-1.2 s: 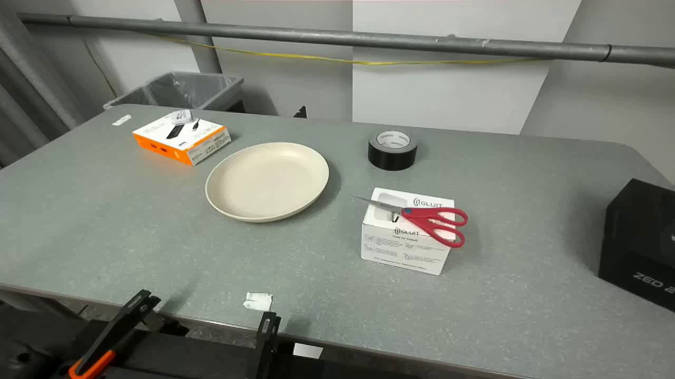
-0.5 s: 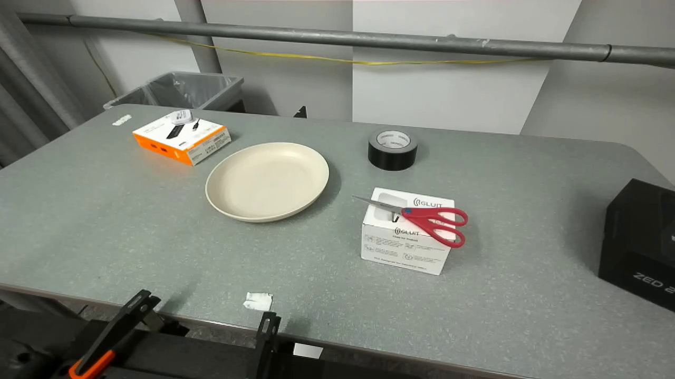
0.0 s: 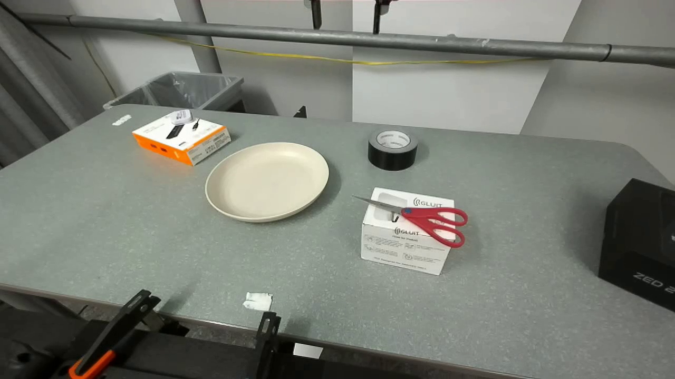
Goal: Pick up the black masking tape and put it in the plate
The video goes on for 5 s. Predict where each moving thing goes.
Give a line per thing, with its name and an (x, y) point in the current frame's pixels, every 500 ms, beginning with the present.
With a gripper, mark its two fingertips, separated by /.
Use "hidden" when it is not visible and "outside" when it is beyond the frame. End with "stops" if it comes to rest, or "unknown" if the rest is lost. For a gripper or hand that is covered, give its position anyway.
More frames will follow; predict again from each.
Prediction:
black tape roll: (392, 149) (392, 149) (392, 149) (392, 149) (392, 149) (392, 149) (391, 148) (375, 131) (333, 94) (294, 86) (288, 100)
black two-finger robot gripper: (317, 28)/(376, 33) (325, 59)/(376, 64) (332, 90)/(376, 95) (343, 111)/(381, 117) (352, 125)/(386, 131) (356, 134)/(384, 139) (359, 140)/(381, 144) (350, 122)/(363, 124) (306, 85)/(320, 86) (262, 78)/(279, 77) (255, 93)/(272, 91)

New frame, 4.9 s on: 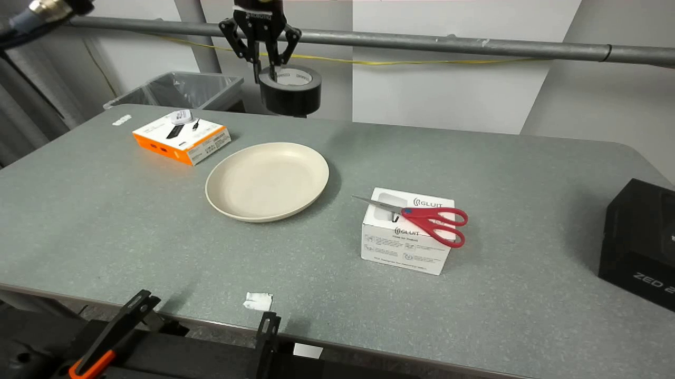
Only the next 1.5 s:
black tape roll: (290, 91) (282, 128) (274, 165) (273, 172)
black two-finger robot gripper: (257, 82)/(274, 81) (250, 121)/(267, 120) (244, 160)/(259, 159) (236, 167)/(261, 167)

